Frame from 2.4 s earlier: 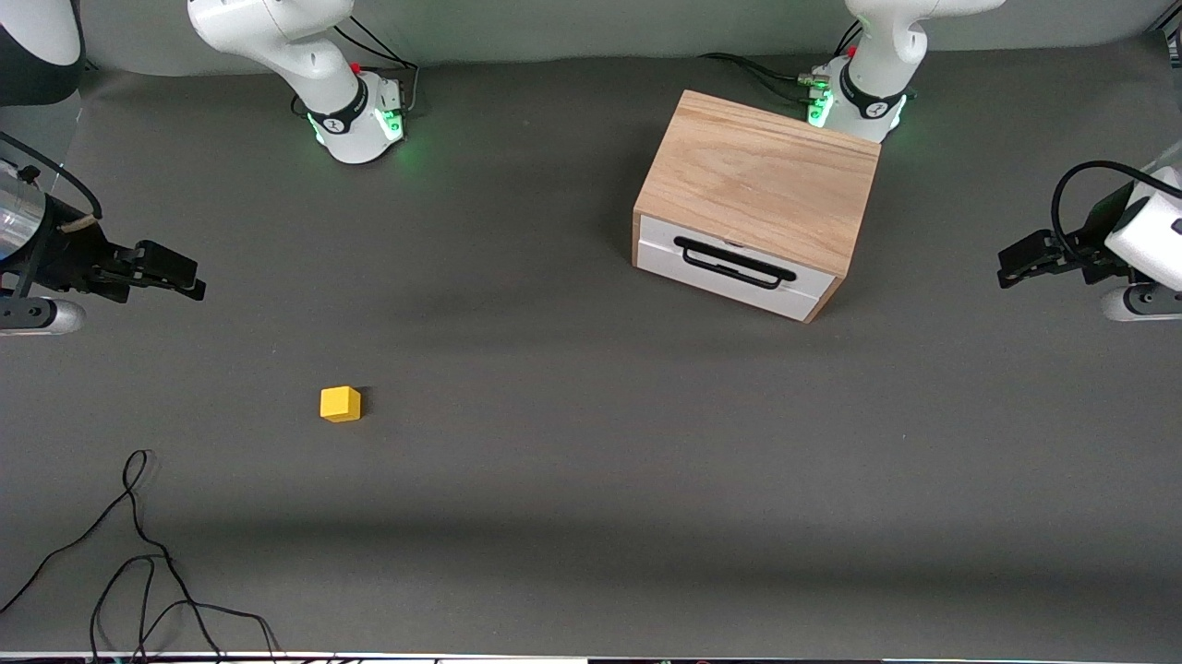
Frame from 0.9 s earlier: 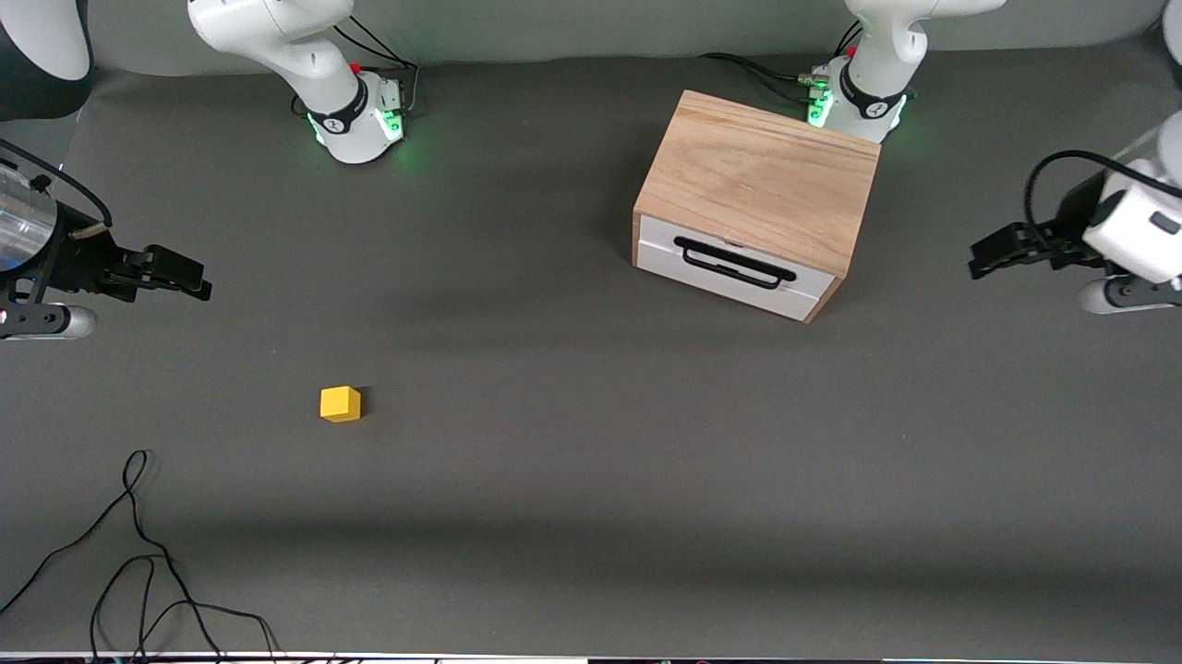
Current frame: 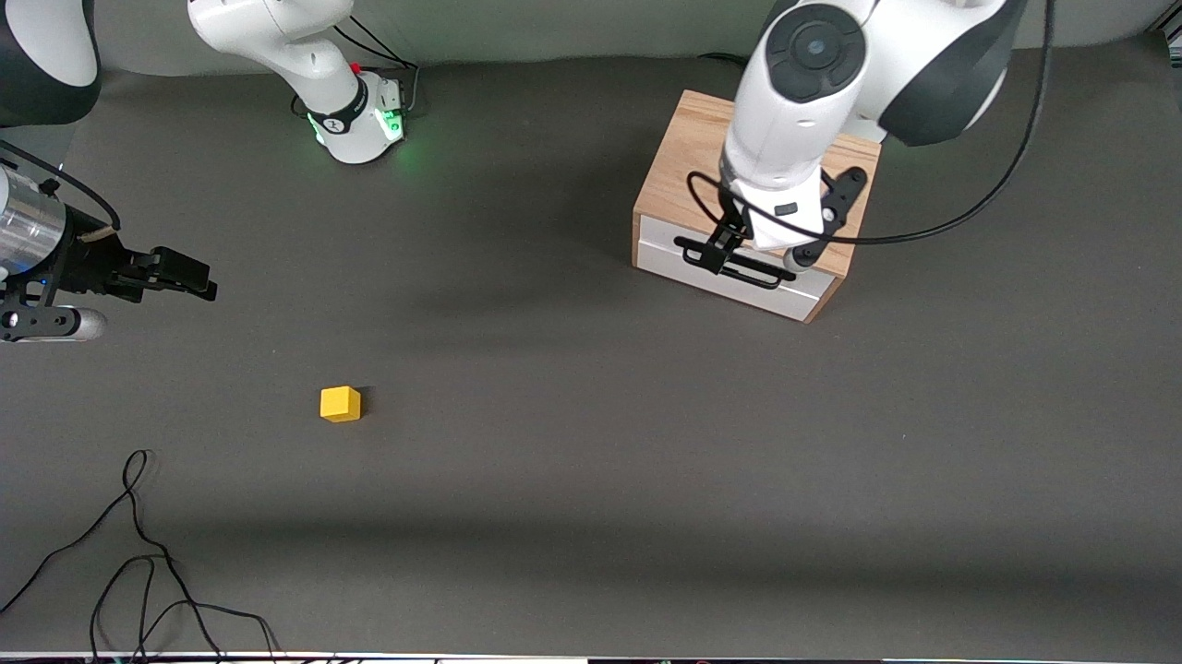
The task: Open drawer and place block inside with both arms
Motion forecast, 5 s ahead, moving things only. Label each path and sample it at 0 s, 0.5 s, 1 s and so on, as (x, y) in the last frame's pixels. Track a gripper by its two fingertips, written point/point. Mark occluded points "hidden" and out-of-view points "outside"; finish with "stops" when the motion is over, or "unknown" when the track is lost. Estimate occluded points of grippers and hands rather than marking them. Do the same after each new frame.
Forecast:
white-fronted wooden drawer: (748, 225) (748, 225) (748, 225) (748, 225) (748, 225) (748, 225) (746, 231) (738, 250) (730, 270) (718, 297) (717, 301)
robot's left gripper: (718, 261)/(755, 209) (715, 282)/(740, 225) (711, 306)/(735, 255) (715, 311)/(737, 262) (714, 314)/(736, 266) (711, 320)/(732, 273) (707, 329)/(729, 283) (695, 354)/(717, 307) (684, 380)/(706, 333) (674, 411)/(696, 364) (670, 418)/(692, 371)
robot's right gripper: (144, 295)/(212, 293) (143, 295)/(210, 294) (146, 297)/(213, 295) (146, 298)/(213, 296) (145, 302)/(212, 301) (155, 311)/(221, 310) (160, 324)/(227, 324) stops

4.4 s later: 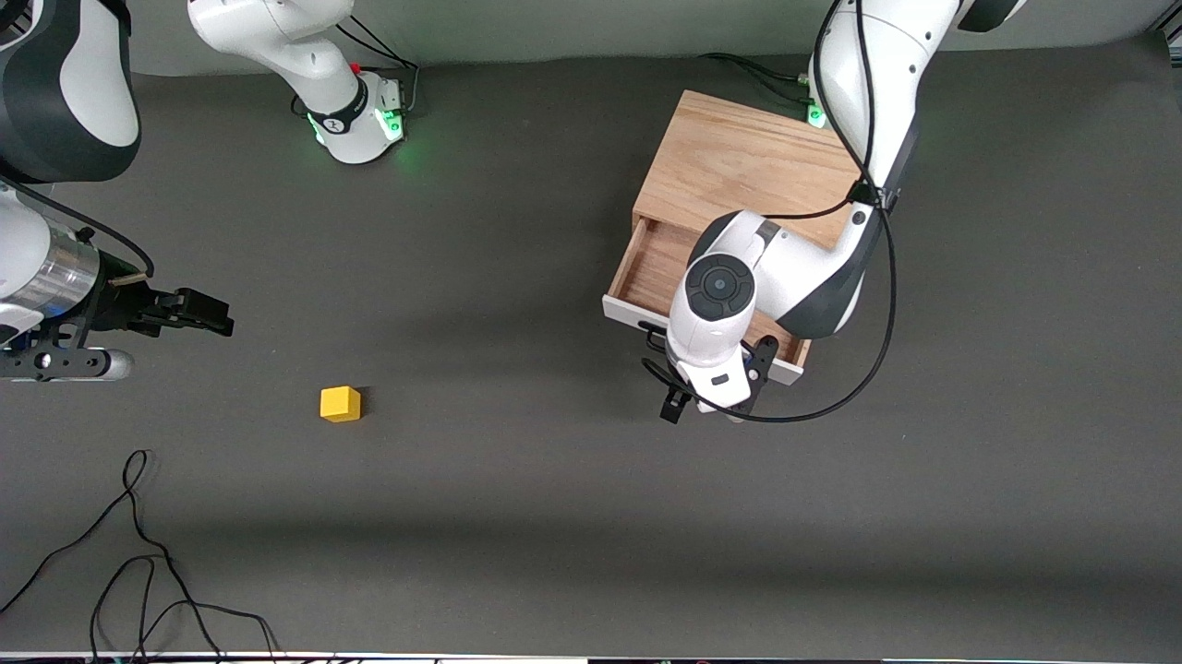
robot's left gripper: (674, 409)/(696, 361) (670, 416)/(692, 369) (683, 448)/(705, 398) (803, 424)/(840, 373) (894, 340)/(954, 308) (944, 283)/(1013, 270) (966, 258)/(1039, 254) (974, 250)/(1048, 249) (972, 250)/(1046, 250) (975, 262)/(1051, 261) (977, 265)/(1053, 264)
robot's right gripper: (162, 329)/(228, 329) (165, 330)/(231, 329) (169, 331)/(235, 330) (176, 333)/(242, 332) (192, 354)/(258, 352) (234, 388)/(297, 385) (252, 401)/(311, 394) (275, 400)/(328, 396) (295, 400)/(345, 397) (312, 406)/(360, 403) (328, 407)/(357, 406)

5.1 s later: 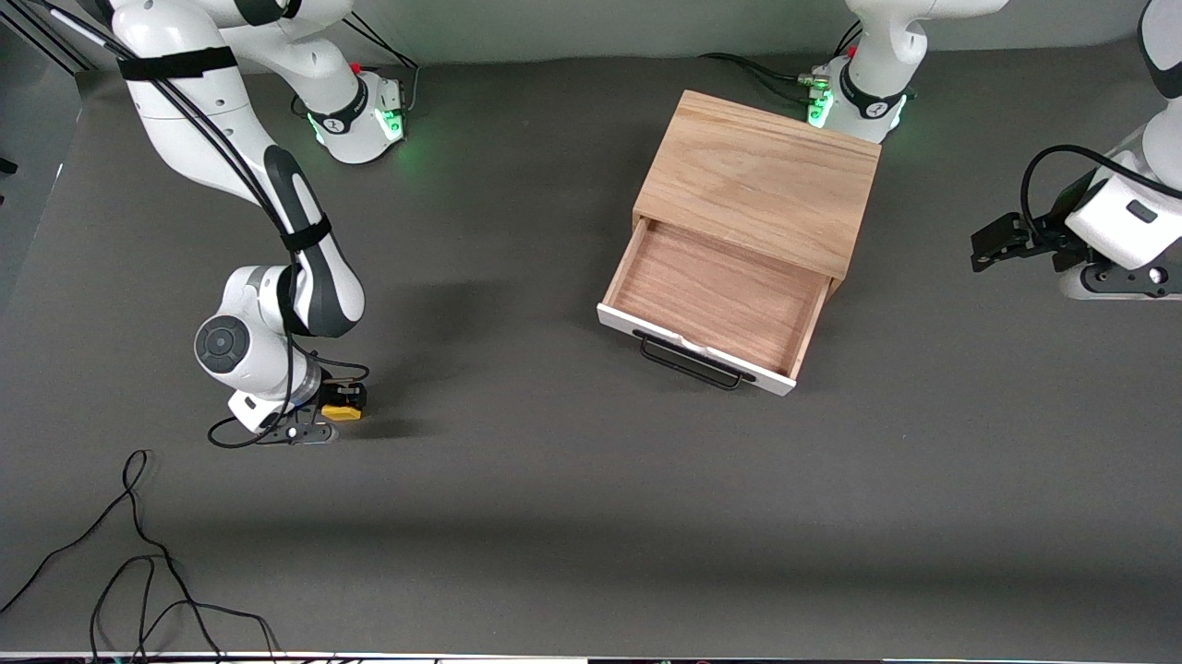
yellow block: (340, 404) (334, 395) (367, 382) (518, 338) (582, 317) (631, 300) (680, 283) stops
robot's right gripper: (329, 407)/(357, 405) (323, 397)/(353, 396) (353, 381)/(387, 385) (501, 339)/(535, 348) (643, 292)/(676, 300) (669, 281)/(698, 291) (672, 276)/(700, 285) (665, 271)/(707, 284) (657, 278)/(710, 293) (519, 315)/(580, 336) (283, 343)/(342, 368)

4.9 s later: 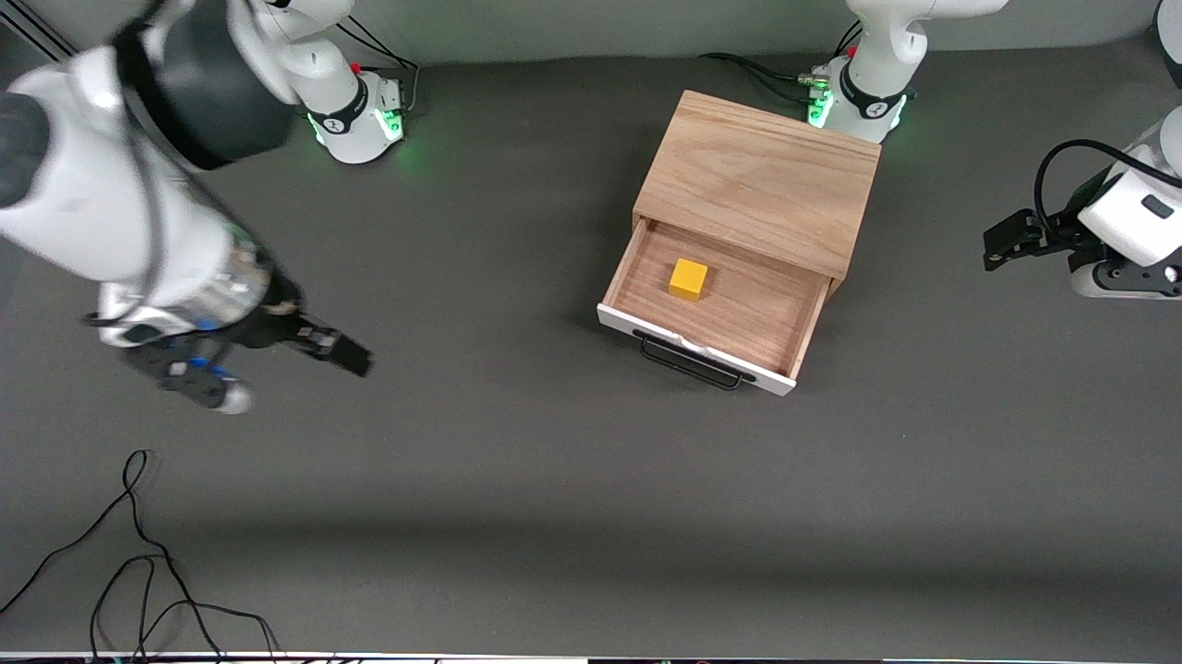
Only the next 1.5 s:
robot's right gripper: (309, 341)/(366, 369) (155, 326)/(217, 340) (102, 295)/(168, 297) (131, 268)/(199, 268)

